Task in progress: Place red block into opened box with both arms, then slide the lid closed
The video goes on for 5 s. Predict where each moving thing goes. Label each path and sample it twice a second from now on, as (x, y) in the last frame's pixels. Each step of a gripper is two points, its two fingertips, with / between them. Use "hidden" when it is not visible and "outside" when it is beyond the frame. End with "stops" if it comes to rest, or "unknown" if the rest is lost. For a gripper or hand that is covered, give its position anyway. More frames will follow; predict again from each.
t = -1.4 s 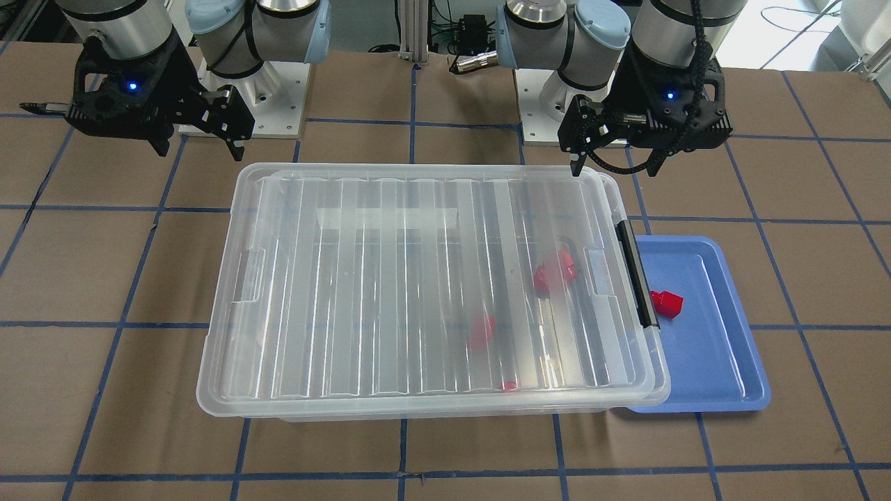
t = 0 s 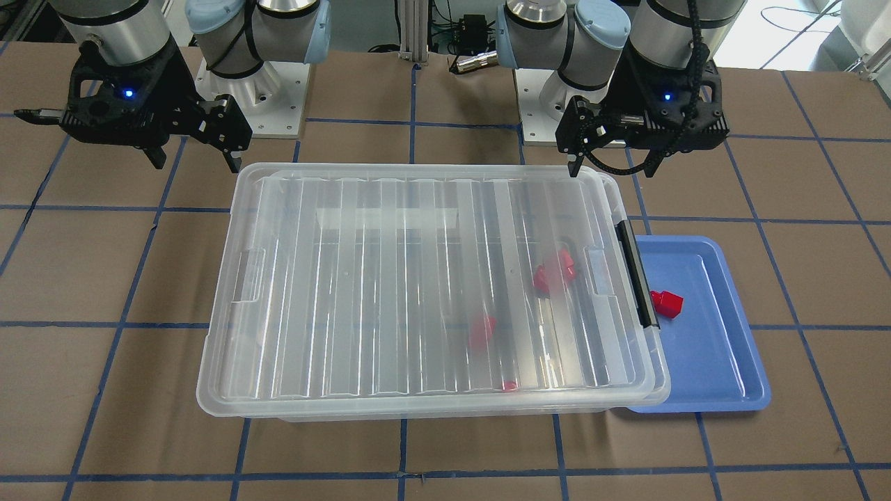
red block: (667, 303) (667, 303) (667, 303) (667, 303) (667, 303) (667, 303) (667, 303) (667, 303) (678, 302) (697, 299) (716, 297)
clear ribbed plastic lid: (423, 285) (423, 285) (423, 285) (423, 285) (423, 285) (423, 285) (415, 285) (405, 285) (387, 285) (363, 284) (340, 284)
robot's left gripper: (642, 174)/(574, 174) (643, 173)/(574, 173) (660, 185)/(594, 188) (714, 231)/(658, 244) (729, 262)/(684, 281) (712, 279)/(672, 299) (693, 284)/(660, 308) (684, 288)/(654, 313) (674, 293)/(650, 312) (680, 301)/(667, 310) (717, 289)/(702, 298)
robot's right gripper: (235, 171)/(167, 167) (240, 213)/(174, 208) (239, 256)/(175, 252) (226, 278)/(164, 271) (228, 277)/(168, 271) (236, 275)/(176, 269) (236, 278)/(178, 273) (223, 283)/(165, 276) (190, 286)/(130, 277) (161, 285)/(100, 277) (138, 283)/(76, 276)

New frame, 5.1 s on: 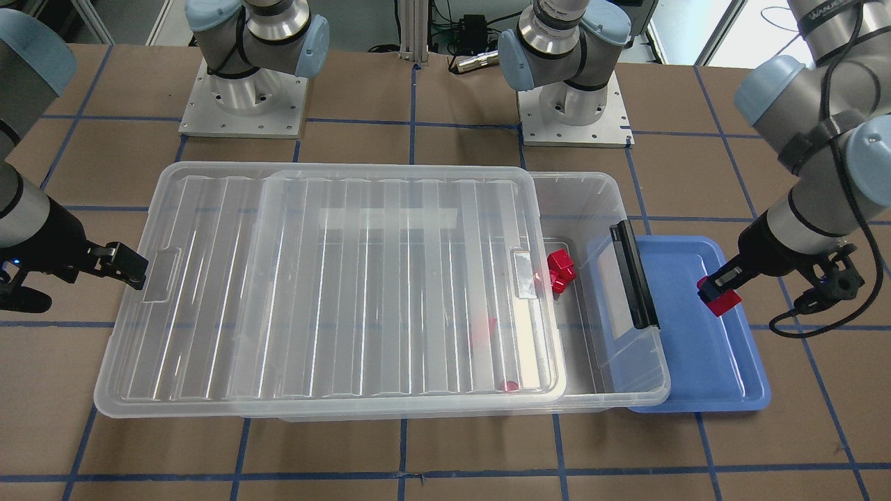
red block: (718, 296) (656, 291) (593, 285) (547, 283) (547, 291) (546, 298) (544, 303) (541, 304) stops
clear ribbed plastic lid: (337, 284) (317, 282) (297, 281) (282, 280) stops
robot's left gripper: (715, 285)/(700, 294) (636, 261)/(615, 266) (586, 260)/(566, 262) (567, 272)/(548, 272) (562, 282)/(543, 281) (555, 294)/(537, 294) (552, 297)/(534, 297) (562, 303)/(533, 302) (594, 290)/(539, 290) (622, 230)/(558, 228) (631, 198)/(564, 194)
robot's right gripper: (134, 282)/(72, 276) (103, 279)/(40, 276) (86, 276)/(22, 272) (81, 276)/(16, 274) (78, 276)/(12, 274) (70, 275)/(3, 272) (68, 275)/outside (74, 271)/(7, 269) (74, 272)/(7, 269) (71, 273)/(4, 270) (59, 276)/outside

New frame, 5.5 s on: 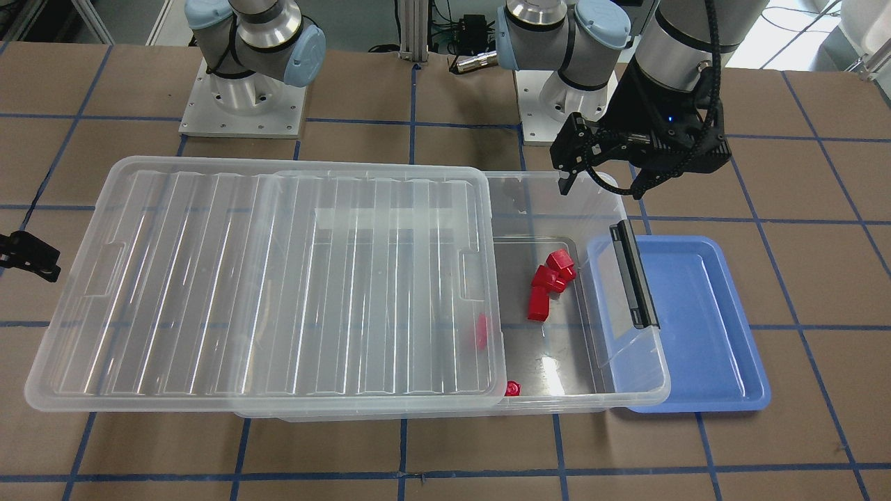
clear ribbed plastic lid: (280, 280) (290, 281) (301, 282) (312, 283) (345, 286) (383, 286) (406, 285) (421, 285) stops
robot's left gripper: (631, 195)/(566, 191) (632, 187)/(567, 183) (632, 185)/(567, 182) (633, 185)/(567, 181) (632, 185)/(567, 181) (632, 186)/(567, 182) (633, 183)/(568, 180) (634, 182)/(568, 178) (643, 178)/(576, 177) stops
robot's right gripper: (57, 274)/outside (66, 271)/(2, 265) (71, 270)/(7, 265) (96, 275)/(32, 269) (130, 280)/(67, 272) (169, 283)/(107, 273) (201, 283)/(139, 272) (209, 282)/(148, 272) (202, 279)/(139, 268) (186, 210)/(117, 196) (228, 170)/(160, 158)

